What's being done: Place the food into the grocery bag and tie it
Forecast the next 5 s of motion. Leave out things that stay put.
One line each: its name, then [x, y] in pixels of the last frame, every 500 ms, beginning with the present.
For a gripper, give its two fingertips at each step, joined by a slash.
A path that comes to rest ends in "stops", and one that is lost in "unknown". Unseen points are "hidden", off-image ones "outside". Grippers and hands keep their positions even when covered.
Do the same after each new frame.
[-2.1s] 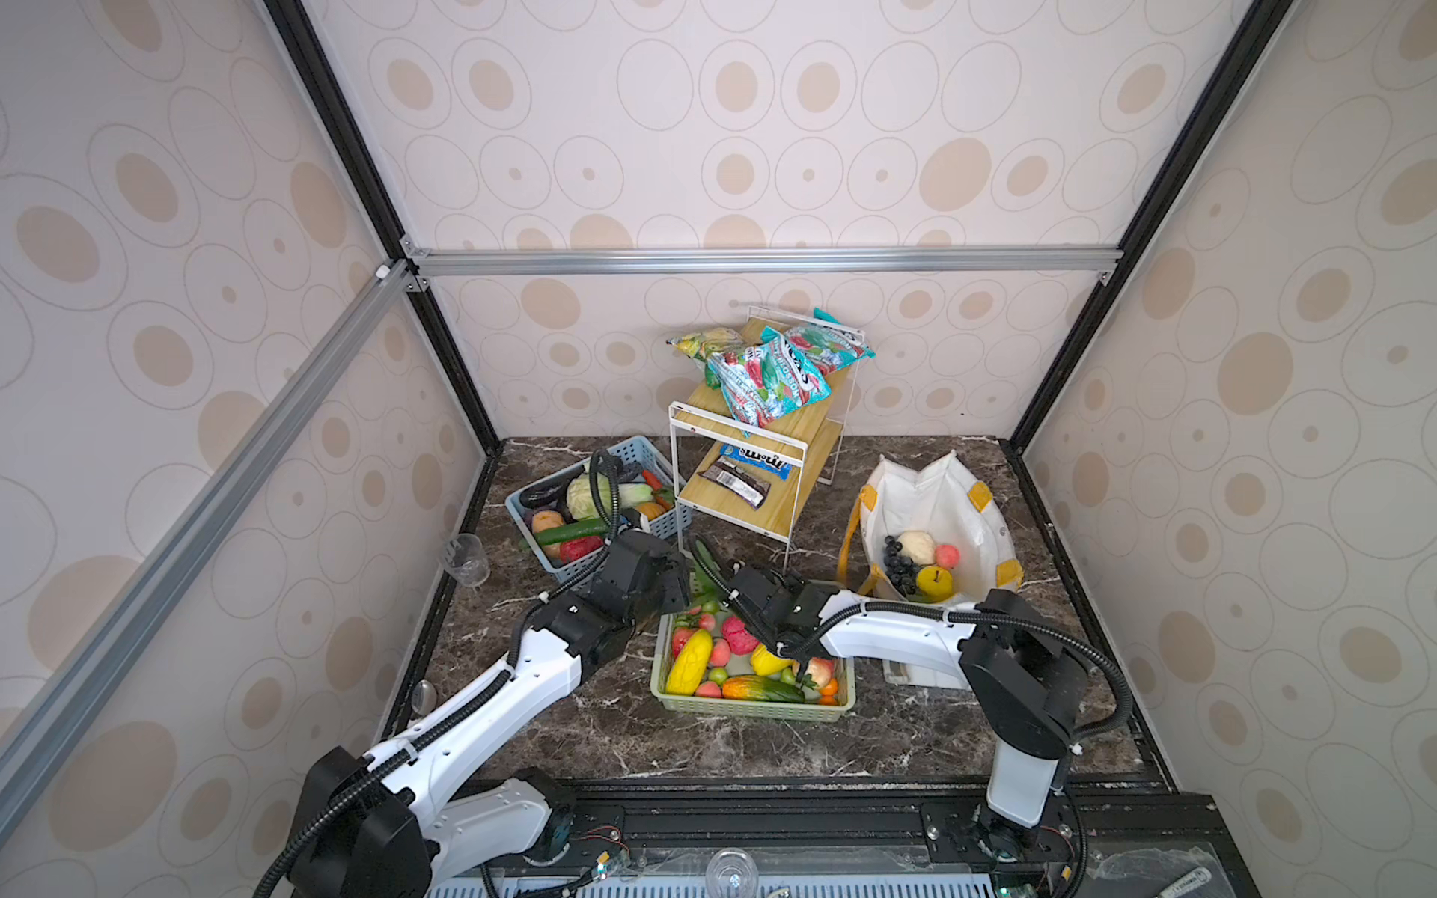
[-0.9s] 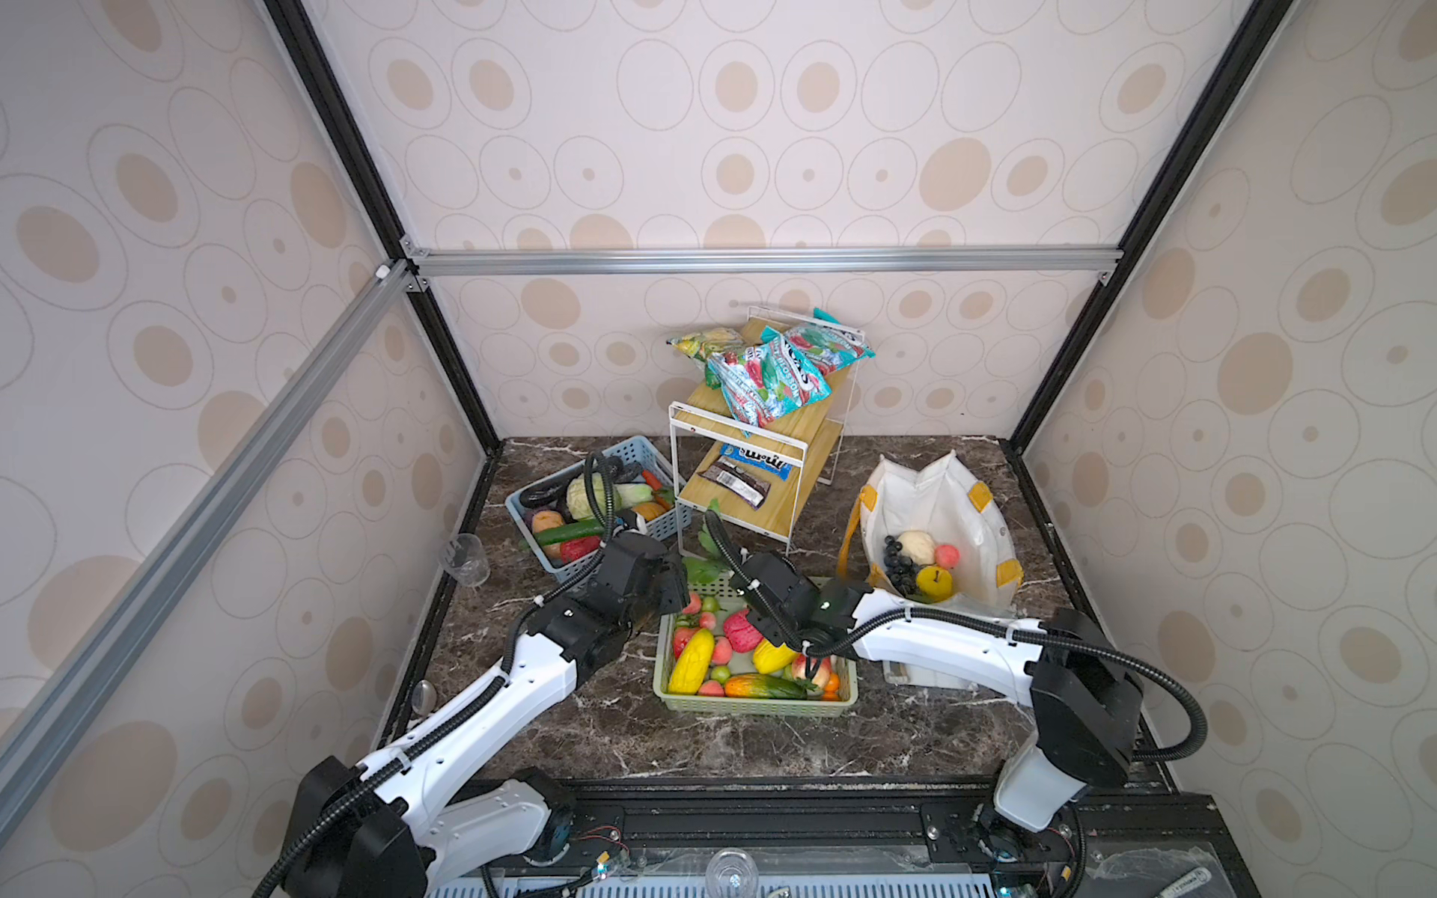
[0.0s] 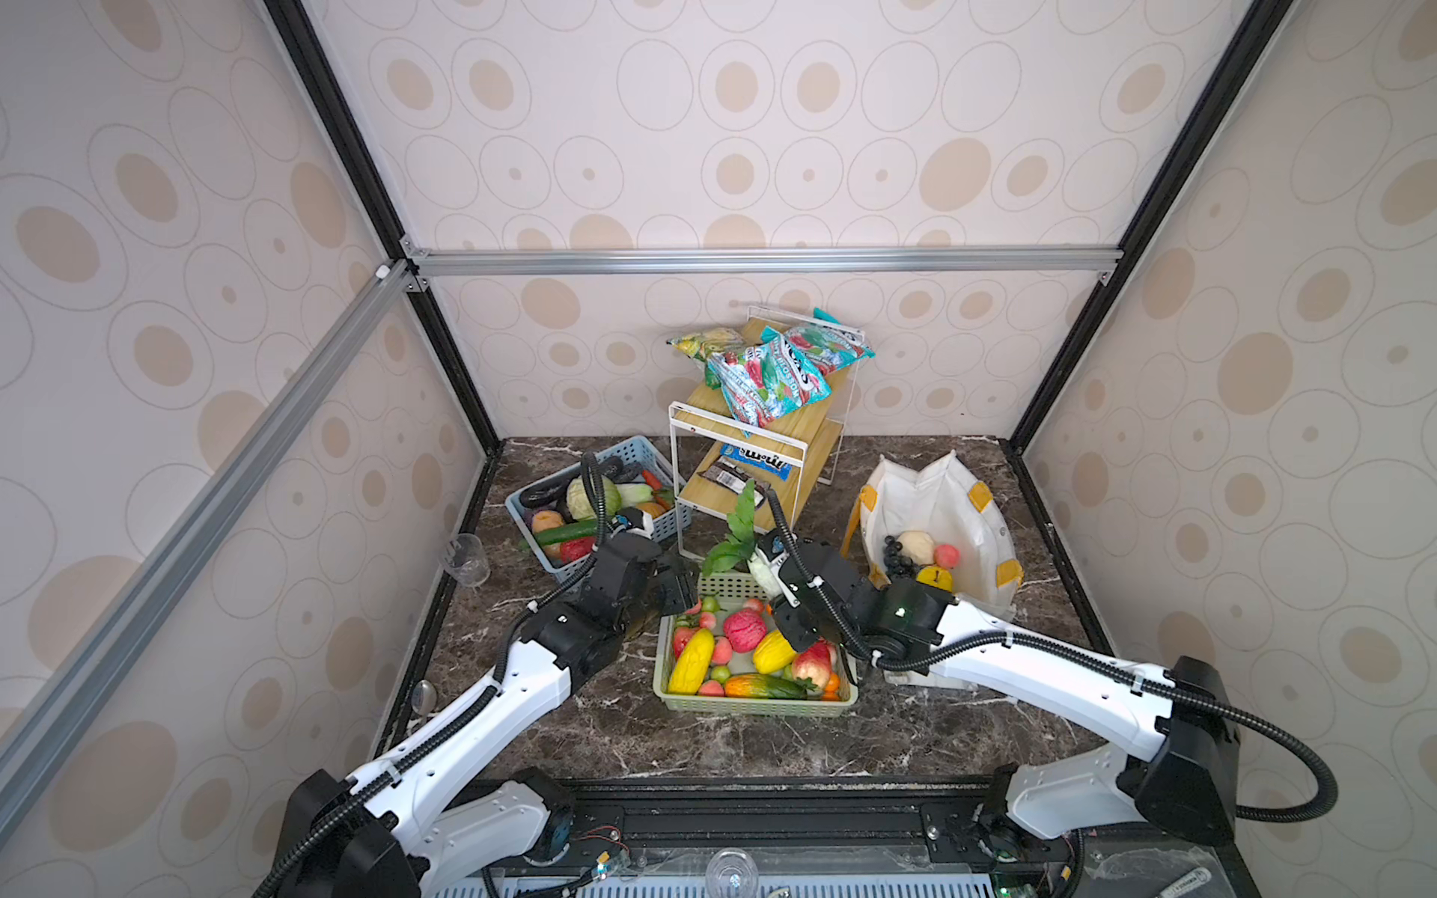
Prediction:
white radish with green leaves: [748, 550] [781, 539] [827, 519] [864, 500] [896, 480] [922, 475] [921, 488] [910, 502] [905, 512] [903, 520] [903, 526]
robot's left gripper: [660, 576]/[696, 568] [678, 580]/[712, 574] [692, 574]/[727, 569] stops
robot's right gripper: [774, 603]/[793, 588] [800, 595]/[821, 582] [835, 581]/[857, 571] [861, 563]/[884, 557] [885, 537]/[908, 534] [913, 530]/[936, 531] [909, 546]/[931, 548] [902, 560]/[924, 562] [900, 571]/[921, 575] [896, 580]/[917, 583] [894, 584]/[915, 587]

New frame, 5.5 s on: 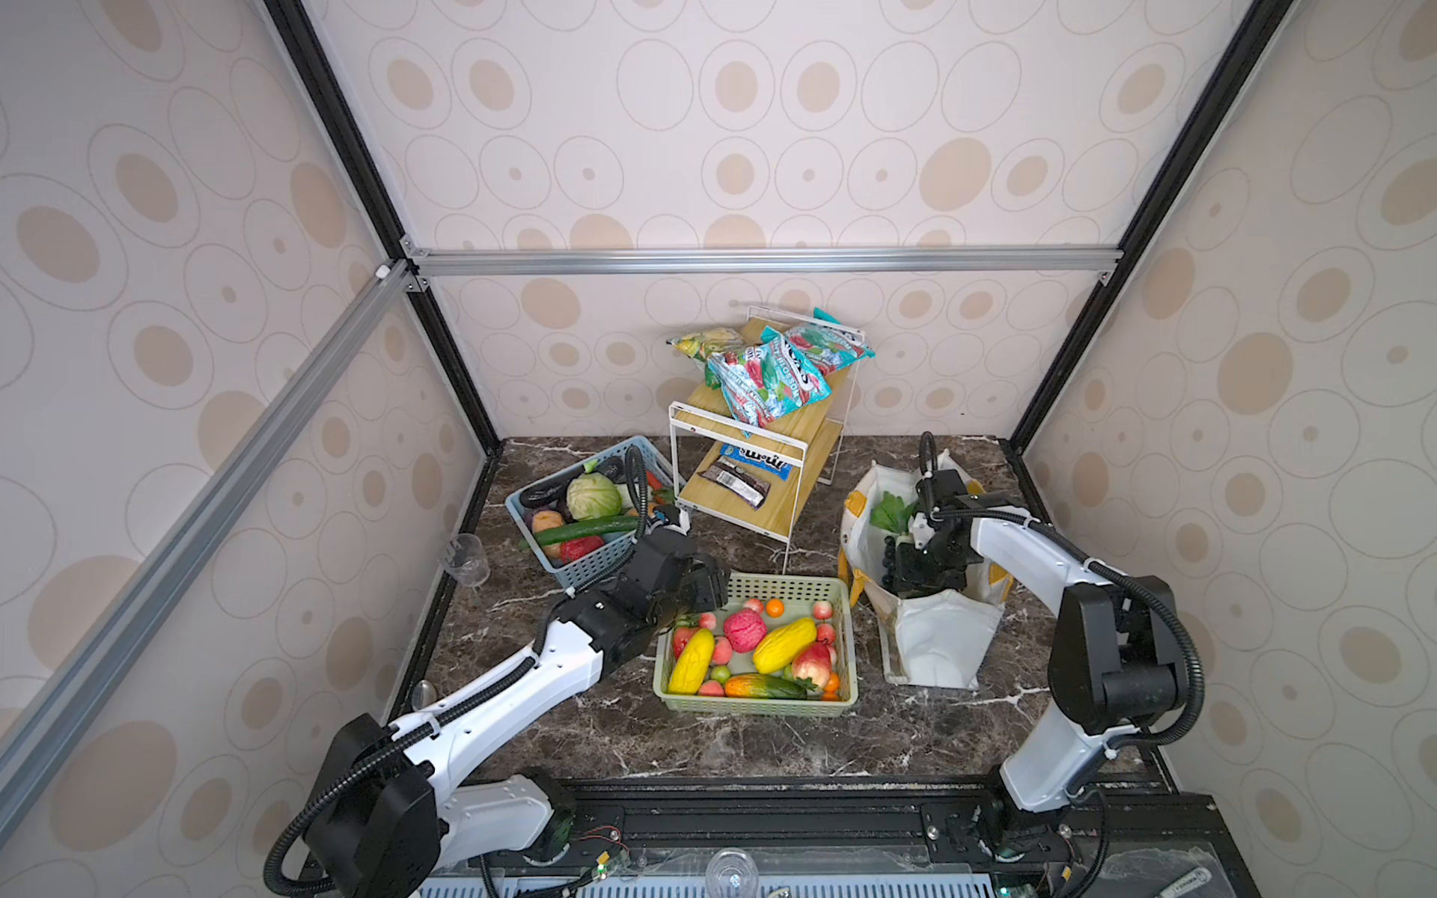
robot's left gripper: [693, 575]/[729, 570] [689, 576]/[725, 572] [675, 573]/[713, 568] [621, 536]/[659, 525] [584, 519]/[624, 504] [545, 519]/[582, 501] [528, 522]/[562, 504] stops
robot's right gripper: [894, 588]/[920, 592] [892, 594]/[929, 600] [903, 558]/[945, 565] [894, 537]/[936, 545] [886, 545]/[928, 553] [886, 542]/[928, 549] [882, 541]/[924, 548] [873, 542]/[914, 548] [866, 545]/[907, 550] stops

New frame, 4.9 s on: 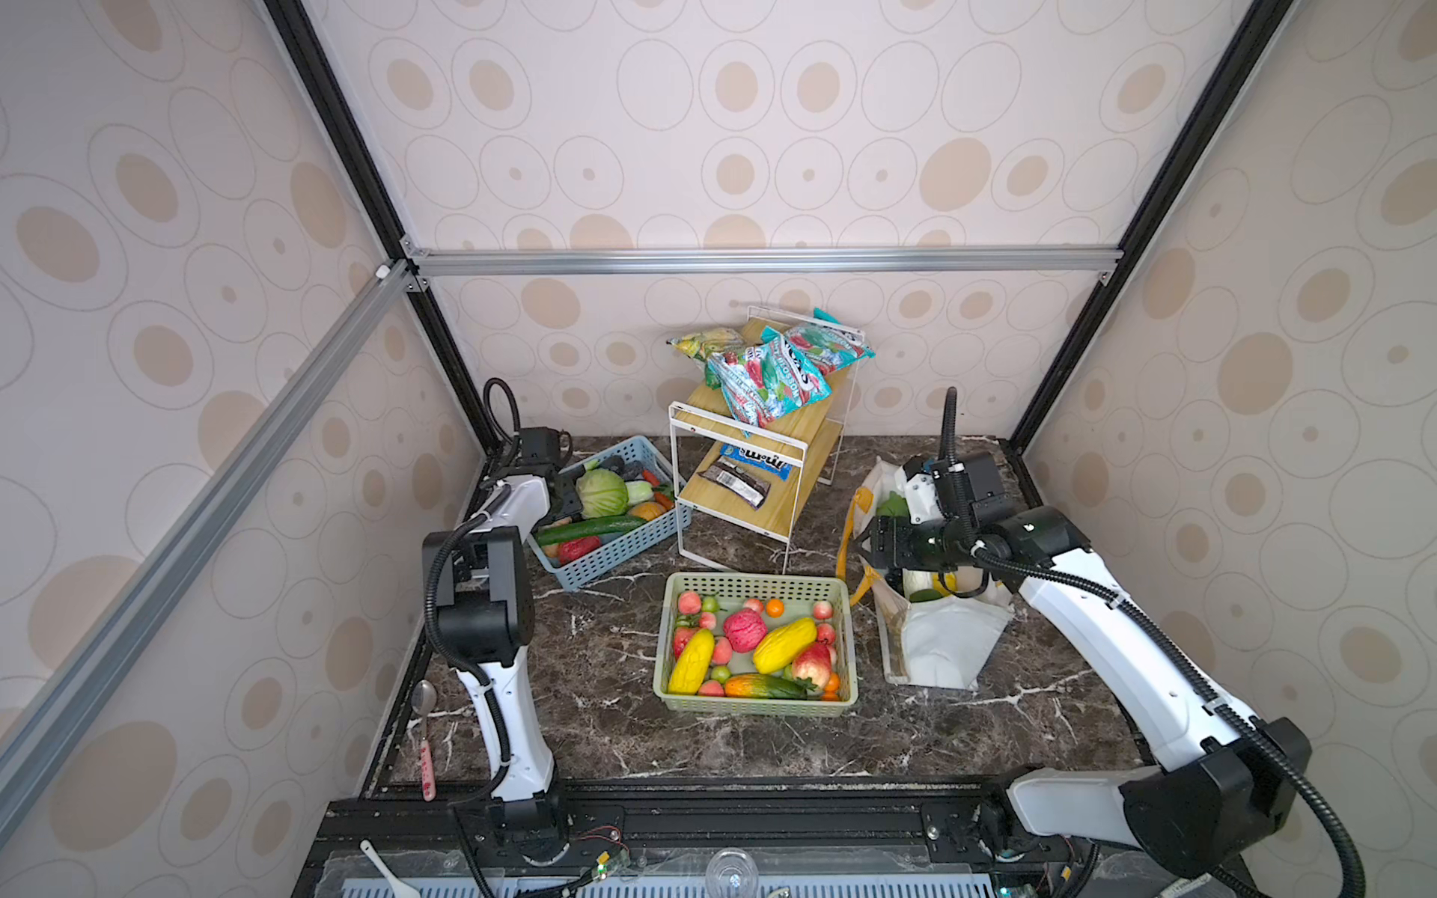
long green cucumber: [584, 530] [584, 528] [584, 528] [584, 528] [590, 523] [606, 518] [610, 515] [594, 518] stops
robot's left gripper: [535, 516]/[568, 504] [548, 505]/[572, 496] [547, 518]/[572, 508] [551, 525]/[585, 510] [579, 529]/[608, 515] [607, 522]/[634, 509] [585, 521]/[607, 509] [548, 544]/[571, 529] [562, 537]/[586, 520] [573, 526]/[593, 509] [580, 517]/[586, 510]

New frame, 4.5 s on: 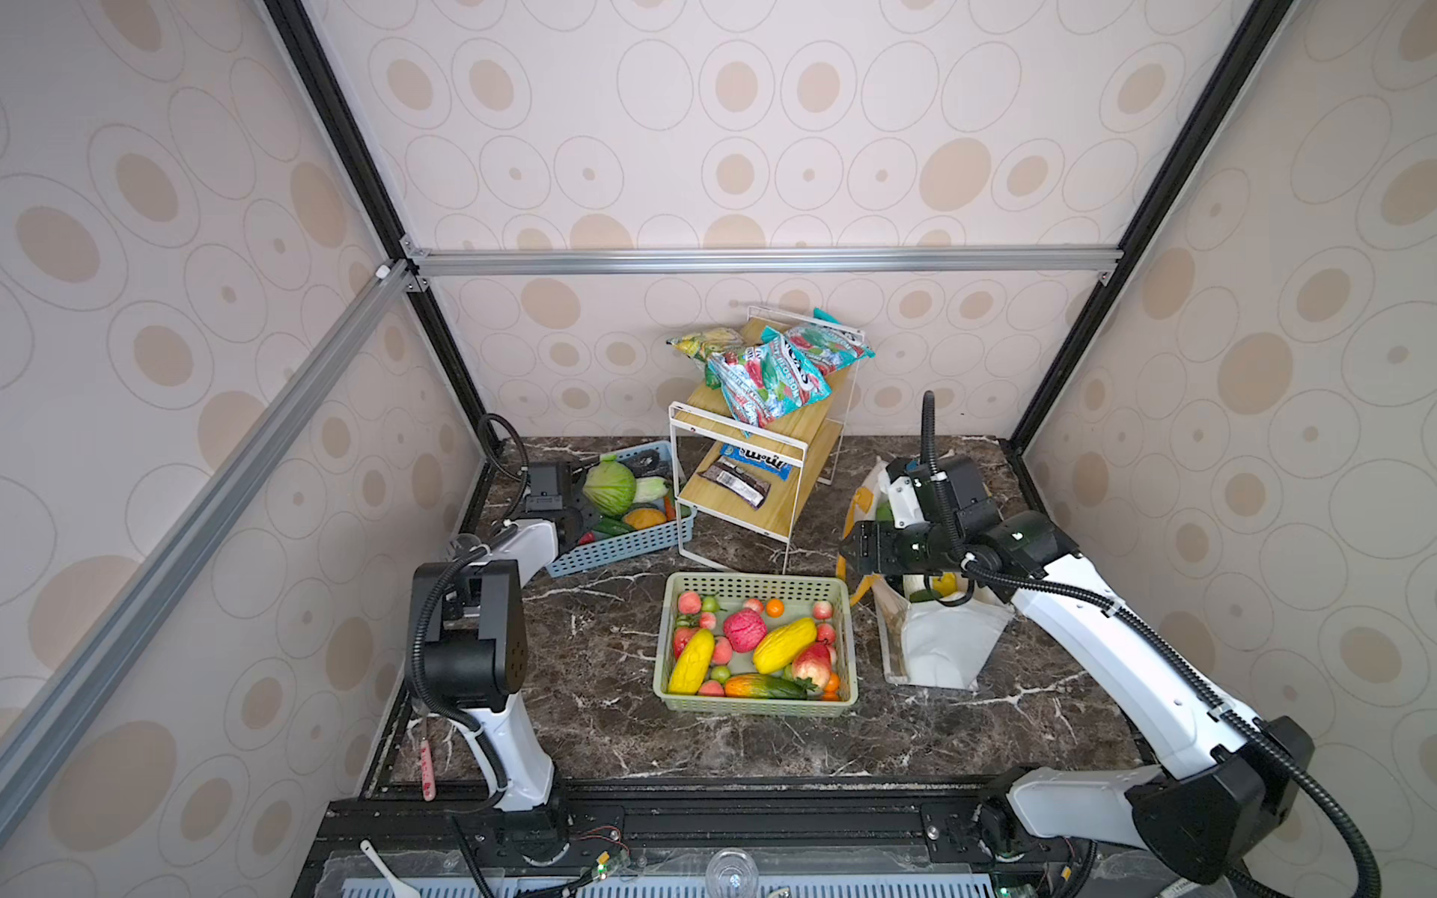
robot's left gripper: [573, 526]/[593, 509] [580, 517]/[586, 510] [576, 500]/[584, 491] [577, 525]/[594, 506] [577, 521]/[593, 501] [577, 522]/[585, 512] [576, 516]/[582, 506] [583, 520]/[587, 510] [584, 513]/[585, 503] [584, 509]/[585, 497] [596, 507]/[600, 495]
robot's right gripper: [841, 549]/[883, 550] [839, 551]/[882, 552] [837, 552]/[880, 553] [835, 554]/[877, 554] [835, 554]/[878, 554] [835, 552]/[878, 552] [834, 552]/[877, 551] [834, 552]/[877, 551] [831, 553]/[874, 552] [828, 555]/[871, 554] [814, 561]/[856, 558]

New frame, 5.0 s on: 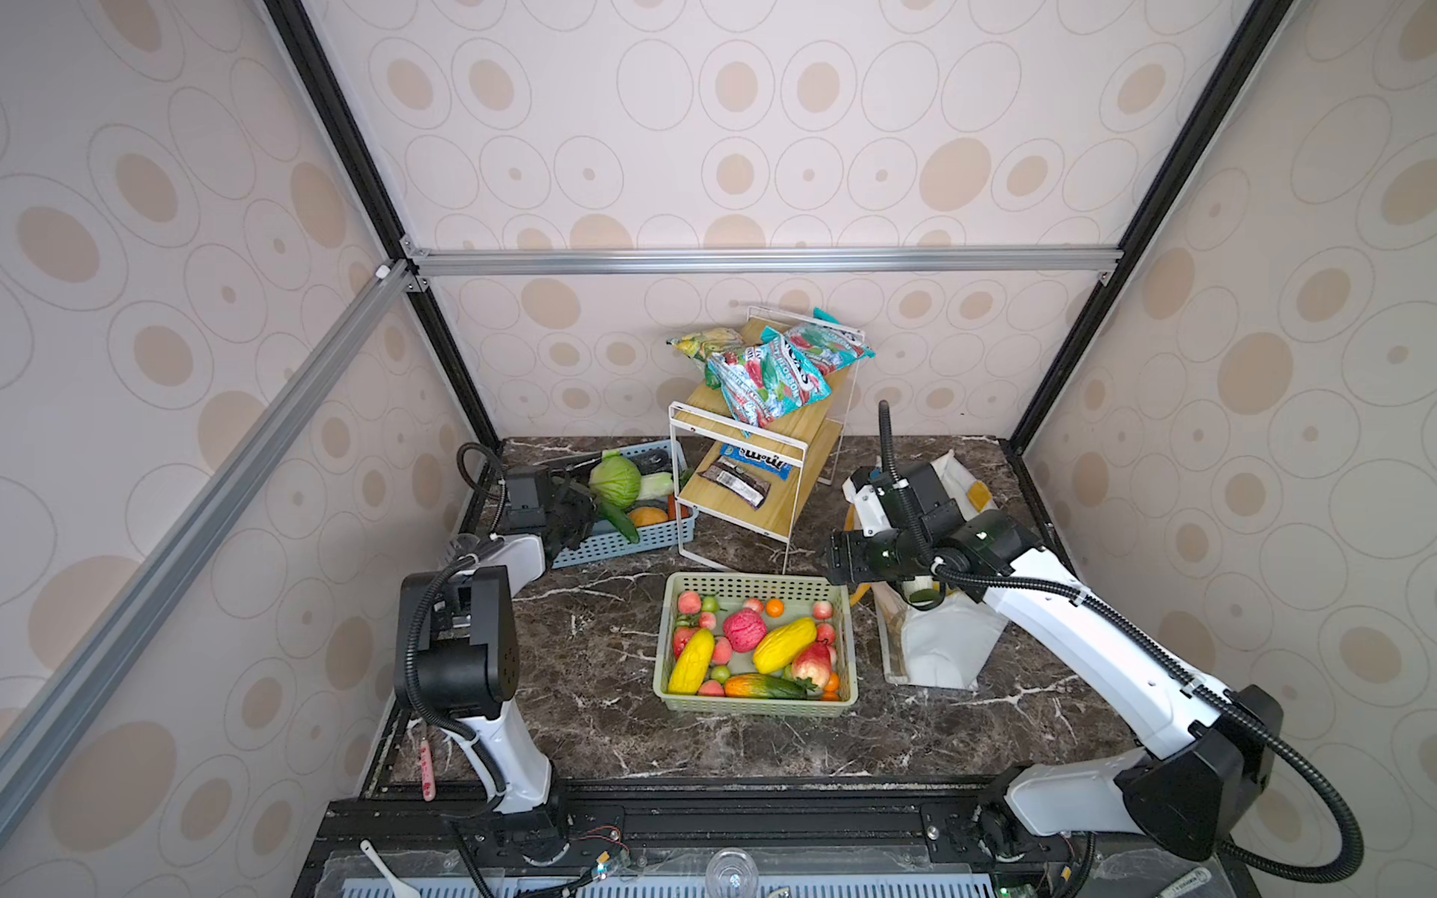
long green cucumber: [602, 505] [600, 500] [595, 481] [602, 475] [624, 487] [668, 512] [696, 530] [708, 540] [717, 547] [724, 555] [738, 572]
robot's left gripper: [598, 507]/[601, 496] [595, 496]/[599, 487] [593, 483]/[596, 473] [599, 475]/[603, 465] [623, 492]/[629, 483] [667, 517]/[675, 509] [697, 533]/[706, 526] [711, 544]/[721, 536] [715, 546]/[725, 539] [709, 552]/[727, 539] [675, 545]/[702, 528]
robot's right gripper: [814, 561]/[857, 558] [816, 559]/[858, 556] [815, 557]/[858, 553] [809, 559]/[850, 556] [793, 563]/[833, 559] [772, 568]/[805, 565] [734, 578]/[758, 577] [725, 574]/[746, 573] [713, 572]/[735, 572] [719, 577]/[732, 576] [734, 598]/[745, 593]

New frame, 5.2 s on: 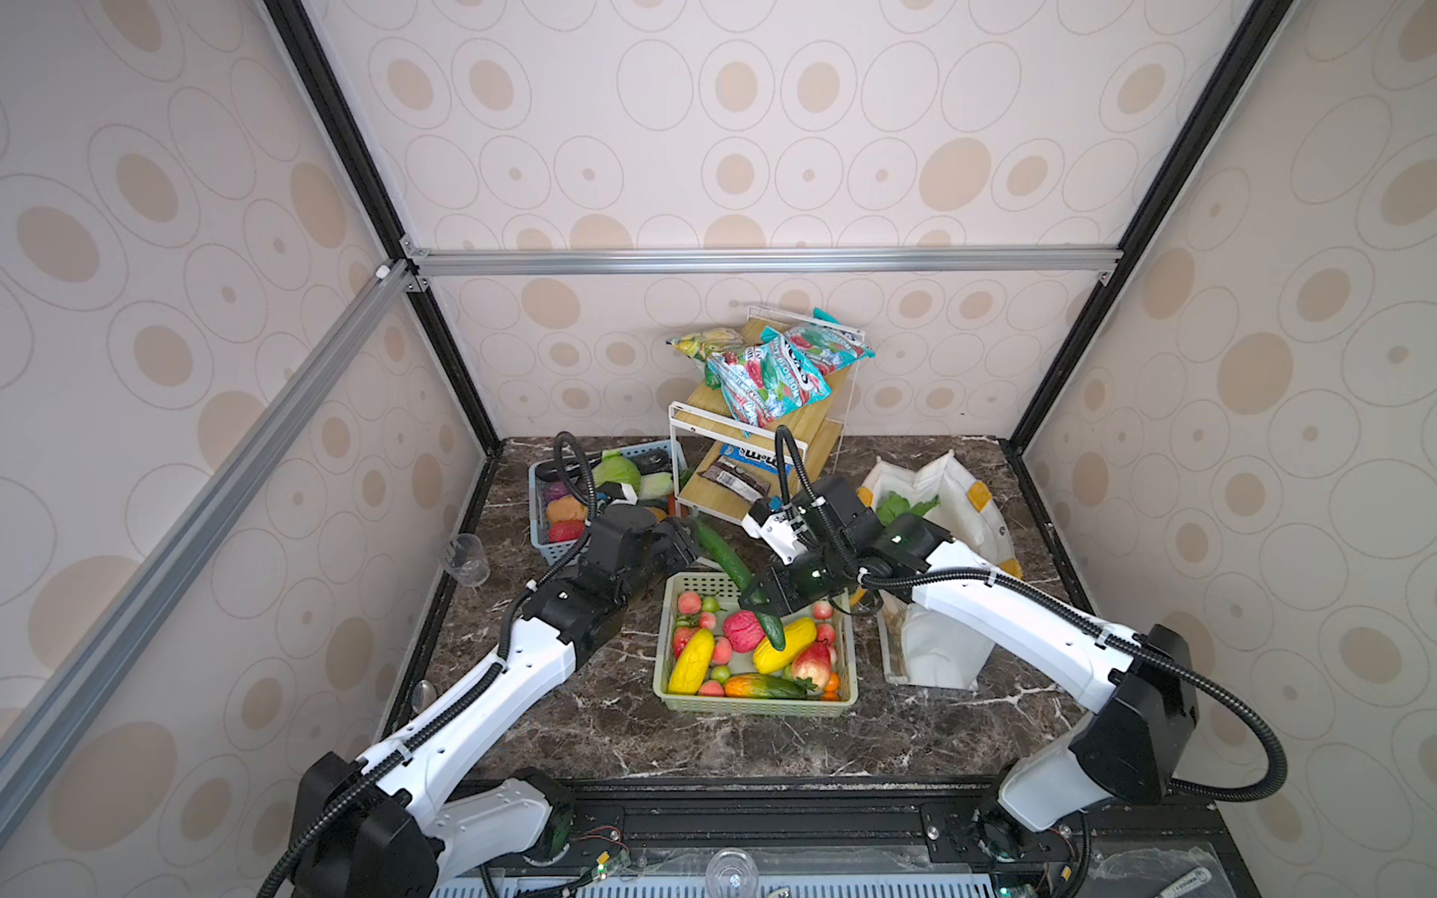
long green cucumber: [743, 579] [763, 579] [773, 565] [811, 539] [863, 515] [904, 502] [919, 512] [910, 532] [906, 542] [912, 550] [921, 552]
robot's left gripper: [664, 543]/[693, 526] [642, 543]/[671, 524] [633, 556]/[662, 536] stops
robot's right gripper: [742, 603]/[753, 598] [765, 606]/[774, 600] [776, 599]/[785, 593] [813, 562]/[822, 556] [861, 539]/[873, 536] [898, 524]/[912, 525] [911, 535]/[926, 537] [900, 555]/[915, 556] [895, 572]/[910, 573] [907, 579]/[922, 581] [910, 578]/[930, 582]

